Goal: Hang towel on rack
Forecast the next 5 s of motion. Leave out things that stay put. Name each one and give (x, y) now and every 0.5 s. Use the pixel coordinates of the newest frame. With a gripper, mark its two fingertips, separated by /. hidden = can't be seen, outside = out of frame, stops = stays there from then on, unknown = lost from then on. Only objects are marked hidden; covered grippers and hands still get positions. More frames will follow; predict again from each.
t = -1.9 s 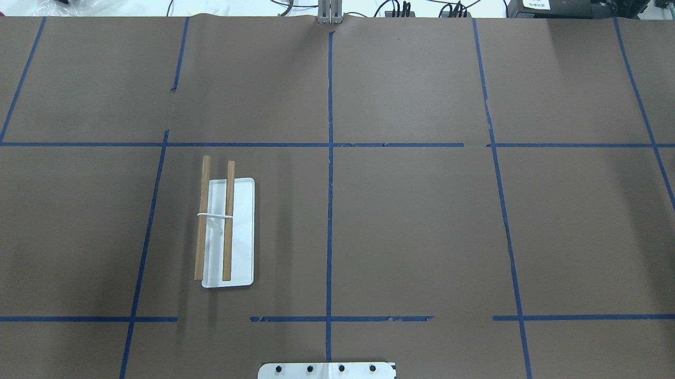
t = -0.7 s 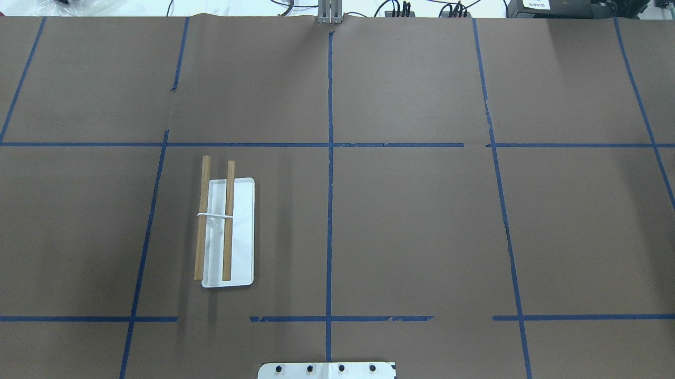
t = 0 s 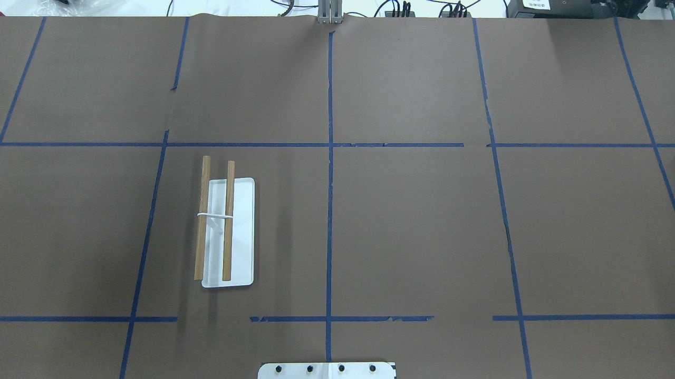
purple towel: hidden hidden hidden hidden hidden hidden hidden (671, 139) (661, 114) (618, 84) (527, 77)
robot's left gripper: outside outside outside outside outside outside outside outside outside outside outside/(8, 52)
robot's right gripper: outside outside outside outside outside outside outside outside outside (636, 56)/(638, 55) (522, 57)/(524, 56)

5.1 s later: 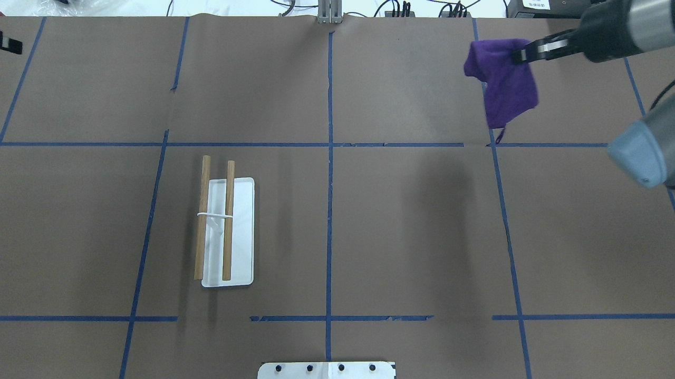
purple towel: (505, 79) (391, 118) (357, 130) (343, 139) (339, 147) (334, 154) (336, 157) (338, 156) (342, 154) stops
robot's left gripper: outside/(31, 47) (89, 62)/(117, 48) (191, 98)/(215, 67) (274, 126)/(301, 90) (291, 128)/(319, 92) (301, 123)/(328, 89) (309, 119)/(329, 94) (312, 118)/(329, 98) (313, 124)/(331, 103) (317, 127)/(335, 106) (324, 122)/(331, 114)
robot's right gripper: (493, 63)/(495, 62) (393, 100)/(395, 100) (354, 116)/(356, 115) (347, 122)/(349, 122) (343, 132)/(345, 132) (339, 140)/(341, 139) (341, 142)/(344, 141) (342, 141)/(344, 140) (348, 137)/(351, 136) stops

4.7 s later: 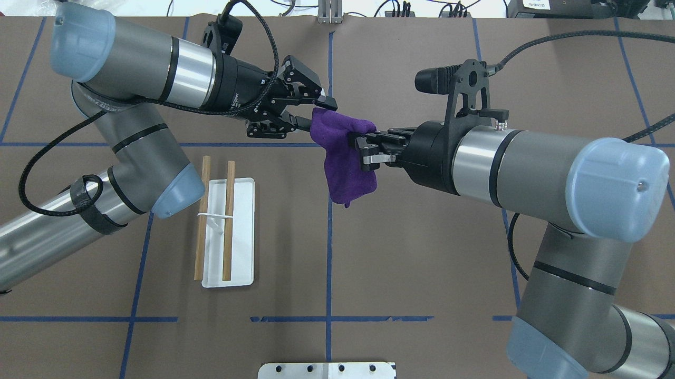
purple towel: (345, 154) (344, 158) (341, 161) (332, 156) (325, 165) (319, 156) (321, 149) (318, 169) (284, 203) (238, 218) (220, 213)
robot's left gripper: (318, 127)/(335, 107) (327, 119)/(327, 118) (324, 120)/(324, 119) (323, 120)/(324, 119) (323, 119)/(323, 118) (320, 108)/(321, 108) (315, 98)/(316, 97) (312, 124)/(312, 123) (270, 172)/(271, 171) (204, 191)/(204, 190) (162, 197)/(162, 196)
robot's right gripper: (349, 139)/(351, 138) (349, 140)/(351, 139) (346, 144)/(349, 143) (336, 151)/(372, 140) (355, 162)/(398, 148) (422, 181)/(462, 167) (520, 150)/(563, 148) (586, 130)/(634, 126) (623, 141)/(672, 131) (629, 144)/outside (628, 143)/(674, 135)

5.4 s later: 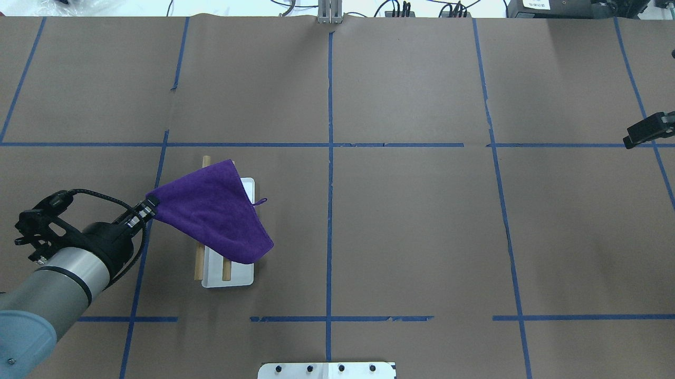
robot's left gripper: (152, 200)/(152, 199) (145, 203)/(146, 203) (145, 207)/(146, 207) (132, 217)/(156, 204) (122, 215)/(161, 201) (88, 177)/(131, 173) outside/(43, 146) outside outside outside outside
robot's right gripper: (628, 144)/(674, 135) (627, 143)/(674, 135) (627, 143)/(673, 135) (628, 144)/(674, 135) (648, 146)/outside outside outside outside outside outside outside

